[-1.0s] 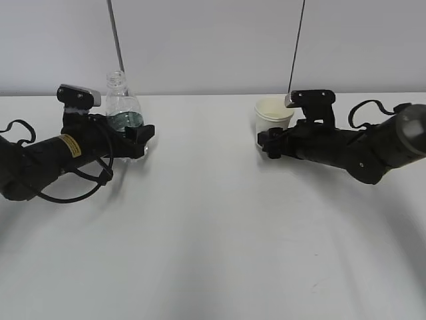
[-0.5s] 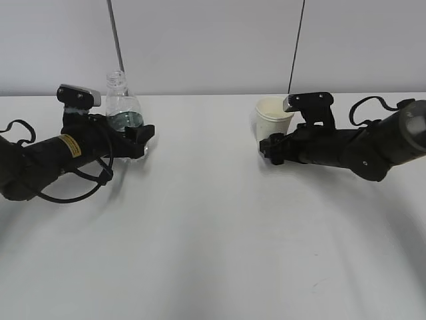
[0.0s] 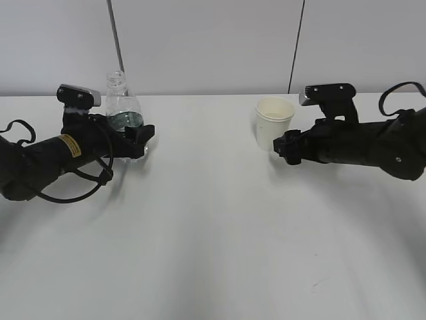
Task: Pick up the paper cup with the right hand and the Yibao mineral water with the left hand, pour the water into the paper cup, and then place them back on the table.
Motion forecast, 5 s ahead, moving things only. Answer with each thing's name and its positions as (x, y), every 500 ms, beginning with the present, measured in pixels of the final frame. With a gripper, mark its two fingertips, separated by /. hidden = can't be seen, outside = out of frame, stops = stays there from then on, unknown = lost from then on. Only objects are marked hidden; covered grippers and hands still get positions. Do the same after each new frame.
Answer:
robot's left gripper: (131, 123)/(151, 130) (130, 119)/(154, 128) (122, 100)/(148, 108) (110, 66)/(138, 73) (75, 27)/(106, 29) (10, 28)/(45, 25) (9, 60)/(42, 55) (15, 82)/(48, 80) (22, 86)/(55, 83) outside outside
robot's right gripper: (278, 145)/(305, 140) (290, 128)/(320, 122) (300, 114)/(331, 108) (292, 91)/(326, 84) (307, 51)/(343, 44) (331, 28)/(371, 24) (352, 34)/(396, 29) (379, 62)/outside (357, 67)/(404, 67) outside outside

